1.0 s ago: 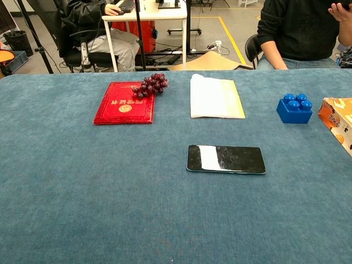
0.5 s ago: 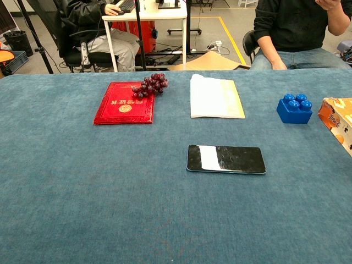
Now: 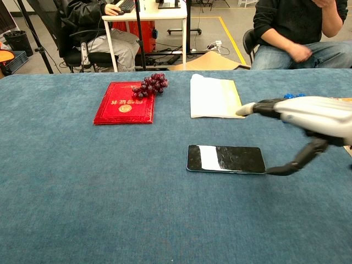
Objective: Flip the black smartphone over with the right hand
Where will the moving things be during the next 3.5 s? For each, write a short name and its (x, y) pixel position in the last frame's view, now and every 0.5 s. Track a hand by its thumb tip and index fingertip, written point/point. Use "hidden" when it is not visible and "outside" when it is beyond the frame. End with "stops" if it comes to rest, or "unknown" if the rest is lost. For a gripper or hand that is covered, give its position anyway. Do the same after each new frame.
black smartphone with light blue back: (226, 160) (226, 160) (226, 160) (227, 156) (229, 166) (234, 173) (234, 157) (233, 160)
five-fingered robot hand: (267, 172)/(237, 113) (221, 175)/(199, 134) (217, 177)/(198, 144) (221, 170)/(201, 144) (223, 180)/(201, 153) (230, 179)/(210, 158) (243, 144)/(225, 140) (246, 133)/(225, 131)

